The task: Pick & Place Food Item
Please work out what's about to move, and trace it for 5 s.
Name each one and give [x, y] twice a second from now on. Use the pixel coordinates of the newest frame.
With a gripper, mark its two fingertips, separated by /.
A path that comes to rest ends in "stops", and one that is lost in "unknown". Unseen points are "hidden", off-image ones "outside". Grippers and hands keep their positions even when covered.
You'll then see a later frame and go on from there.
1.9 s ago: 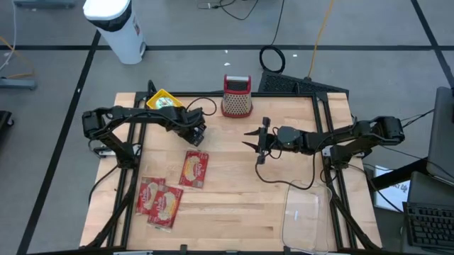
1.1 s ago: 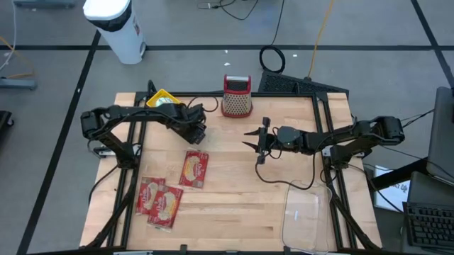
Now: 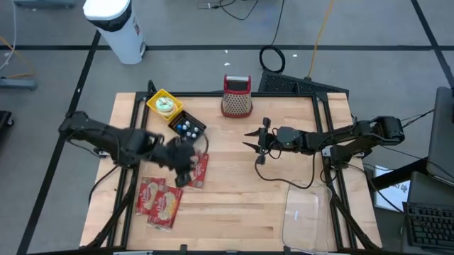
red snack packet: [194, 169] [194, 169] [195, 169] [198, 175] [216, 178] [230, 183] [233, 187] [236, 189] [238, 191] [271, 205] [309, 227]
robot's left gripper: [194, 163]/[196, 168] [187, 169]/[191, 176] [194, 178]/[199, 189] [196, 188]/[196, 188] [216, 191]/[216, 191] [221, 199]/[221, 199] [223, 206]/[223, 206] [224, 205]/[224, 206] [227, 197]/[226, 199] [216, 160]/[218, 171] [217, 144]/[221, 154]
robot's right gripper: [243, 142]/[244, 135] [243, 142]/[244, 136] [243, 142]/[244, 136] [243, 142]/[244, 136] [242, 149]/[243, 142] [249, 173]/[246, 164] [248, 183]/[245, 170] [251, 188]/[248, 179] [252, 190]/[252, 189] [270, 196]/[270, 196] [322, 221]/[322, 221]

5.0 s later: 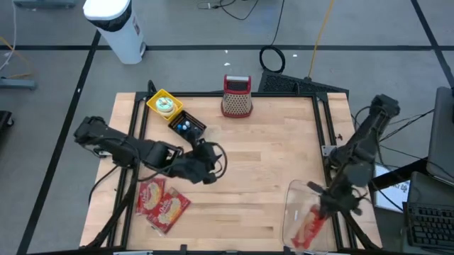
red snack packet: [168, 211] [168, 211] [168, 211] [168, 211] [168, 211] [169, 211] [172, 211] [175, 210] [198, 199] [219, 183] [223, 179]
robot's left gripper: [217, 144]/[221, 154] [222, 141]/[226, 150] [223, 140]/[227, 150] [223, 140]/[227, 150] [210, 145]/[214, 155] [180, 170]/[186, 178] [162, 195]/[168, 202] [167, 198]/[171, 204] [191, 192]/[191, 192] [216, 177]/[216, 177] [220, 173]/[220, 173]
robot's right gripper: [322, 221]/[322, 221] [319, 217]/[318, 217] [317, 221]/[314, 219] [323, 219]/[322, 218] [293, 179]/[293, 177] [271, 188]/[269, 176] [262, 183]/[259, 170] [262, 184]/[259, 171] [262, 184]/[259, 171] [256, 179]/[255, 166] [234, 175]/[234, 163]

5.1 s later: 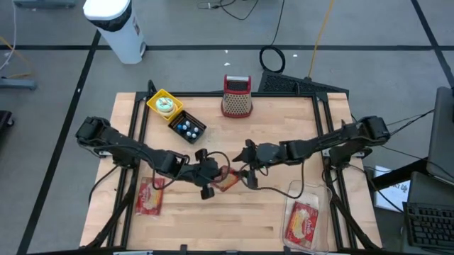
red snack packet: [223, 178] [236, 178] [248, 178] [282, 186] [304, 227] [309, 229] [314, 232] [311, 230] [306, 227] [304, 223] [304, 223]
robot's left gripper: [221, 174]/[221, 174] [221, 174]/[221, 174] [219, 176]/[219, 177] [216, 174]/[216, 175] [191, 157]/[191, 158] stops
robot's right gripper: [232, 173]/[232, 162] [233, 173]/[232, 173] [249, 175]/[249, 175] [287, 185]/[287, 185] [311, 221]/[311, 221] [314, 236]/[314, 236] [313, 243]/[313, 243] [312, 231]/[312, 231] [308, 213]/[308, 213] [305, 206]/[305, 205] [305, 212]/[304, 204]

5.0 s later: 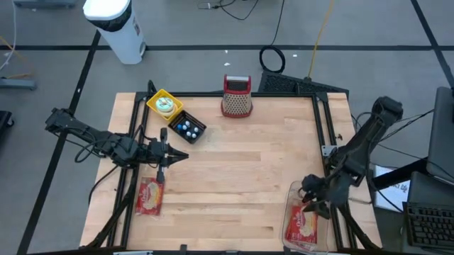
red snack packet: [150, 196] [150, 196] [150, 196] [150, 196] [150, 196] [150, 196] [150, 196] [152, 197] [172, 184] [209, 162] [227, 154]
robot's left gripper: [189, 155]/[189, 157] [189, 155]/[189, 157] [189, 152]/[189, 154] [191, 149]/[191, 151] [187, 174]/[188, 180] [158, 176]/[162, 179] [154, 178]/[162, 183] [163, 183]/[167, 186] [190, 183]/[190, 183] [222, 163]/[222, 163] [240, 160]/[240, 160]
robot's right gripper: [305, 212]/[304, 204] [291, 183]/[289, 173] [284, 169]/[284, 159] [284, 169]/[284, 159] [284, 169]/[284, 159] [284, 169]/[284, 159] [284, 169]/[284, 159] [284, 169]/[284, 159] [283, 167]/[283, 158] [267, 165]/[267, 157] [250, 153]/[252, 149]

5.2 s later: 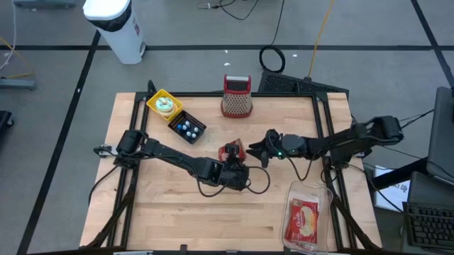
red snack packet: [231, 153] [231, 154] [231, 154] [255, 174] [285, 199] [309, 220] [305, 227] stops
robot's left gripper: [243, 159]/[243, 159] [244, 161]/[244, 161] [245, 165]/[246, 169] [238, 177]/[235, 192] [226, 163]/[224, 178] [222, 159]/[221, 173] [222, 159]/[221, 174] [222, 157]/[222, 171] [223, 156]/[223, 171] [206, 153]/[204, 168] [189, 143]/[188, 156]
robot's right gripper: [246, 151]/[248, 146] [240, 154]/[241, 151] [240, 153]/[240, 153] [253, 153]/[253, 153] [290, 172]/[290, 172] [311, 218]/[311, 218] [309, 225]/[309, 225] [309, 218]/[309, 214] [314, 208]/[310, 202] [297, 184]/[294, 174] [295, 157]/[295, 148]

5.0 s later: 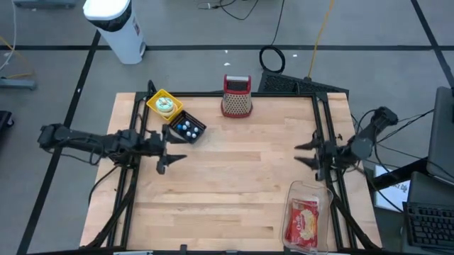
robot's left gripper: [189, 143]/[188, 156] [180, 138]/[179, 150] stops
robot's right gripper: [295, 157]/[295, 148] [304, 131]/[306, 123] [297, 128]/[301, 121] [291, 126]/[295, 120] [285, 136]/[288, 129] stops

